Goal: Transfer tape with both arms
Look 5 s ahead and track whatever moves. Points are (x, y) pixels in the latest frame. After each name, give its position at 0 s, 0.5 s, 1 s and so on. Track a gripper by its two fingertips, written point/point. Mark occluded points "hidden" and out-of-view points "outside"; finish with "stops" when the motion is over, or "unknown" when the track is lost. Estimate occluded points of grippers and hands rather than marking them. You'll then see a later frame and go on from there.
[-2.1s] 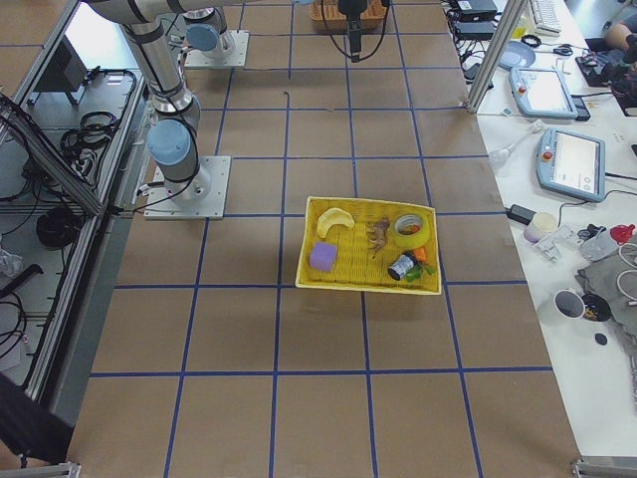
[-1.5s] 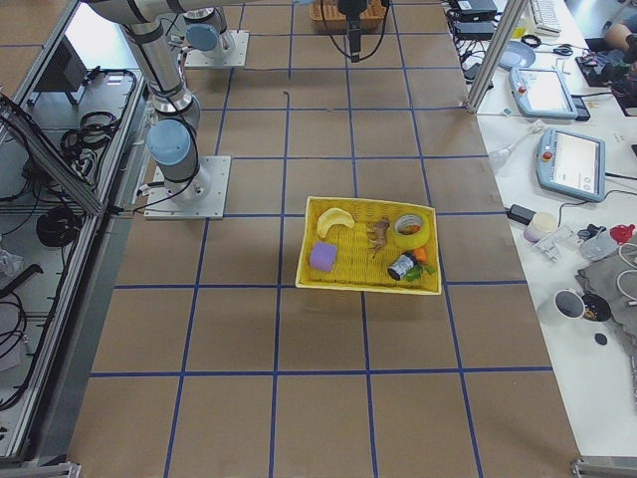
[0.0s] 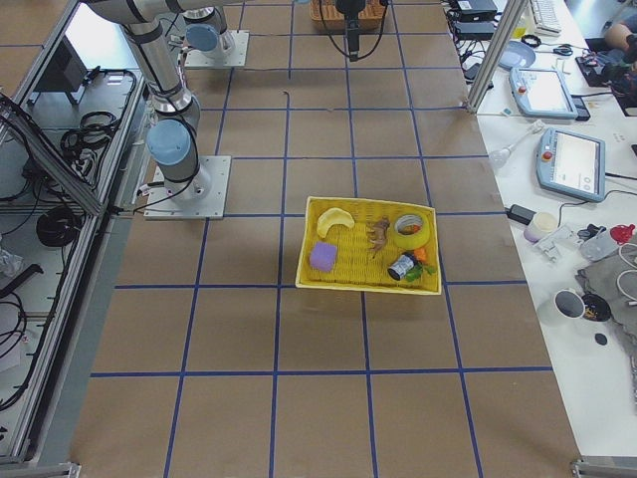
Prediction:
yellow tape roll: (410, 231) (410, 231) (410, 231) (410, 231) (410, 231) (410, 231) (406, 233) (401, 227) (395, 200) (384, 164) (360, 119)
robot's right gripper: (352, 41)/(354, 60) (349, 48)/(354, 67) (359, 102)/(365, 122) (388, 165)/(409, 184) (402, 207)/(431, 220) (405, 225)/(432, 237) (408, 232)/(428, 242) (415, 235)/(421, 238) (409, 210)/(416, 213) (395, 154)/(400, 158) (367, 119)/(370, 124)

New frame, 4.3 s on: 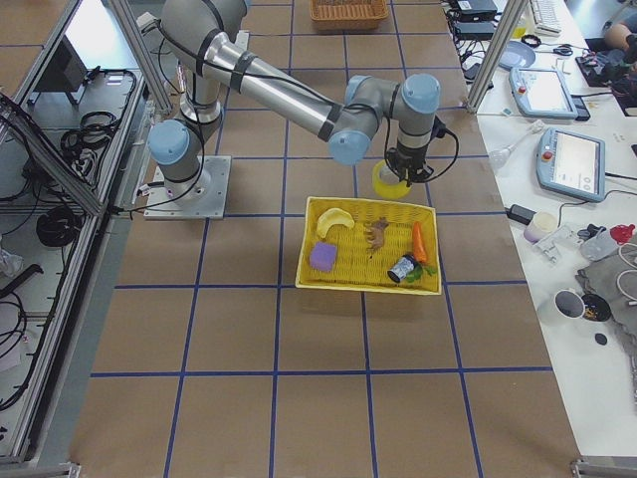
yellow tape roll: (391, 180) (367, 128) (346, 112) (334, 107) (334, 107) (334, 107) (334, 107) (334, 107) (335, 105) (339, 97) (341, 93)
robot's left gripper: outside outside outside outside outside (353, 11)/(355, 24) (345, 65)/(347, 79) (338, 85)/(340, 99) (335, 92)/(336, 101) (342, 82)/(342, 85) (350, 36)/(350, 40)
robot's right gripper: (402, 172)/(407, 176) (376, 128)/(379, 132) (345, 108)/(347, 112) (337, 106)/(340, 116) (353, 88)/(358, 107) (367, 65)/(370, 85) (370, 53)/(372, 73) (364, 55)/(366, 74) stops

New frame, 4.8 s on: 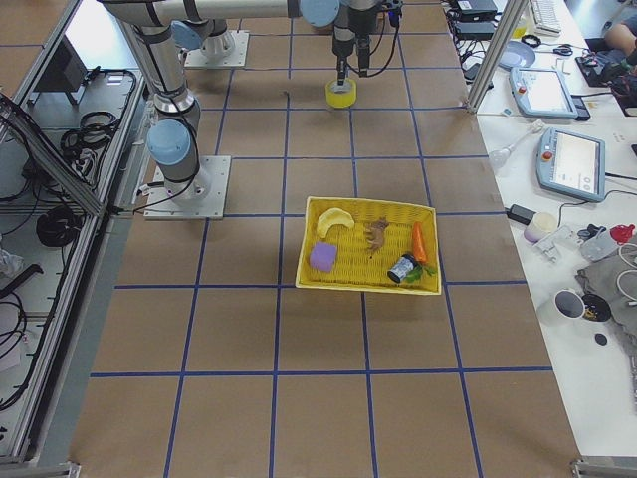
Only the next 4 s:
yellow tape roll: (341, 93) hidden hidden hidden (349, 10) stops
robot's left gripper: (347, 59)/(347, 62) (352, 15)/(352, 18) outside outside outside/(354, 1) outside outside outside outside

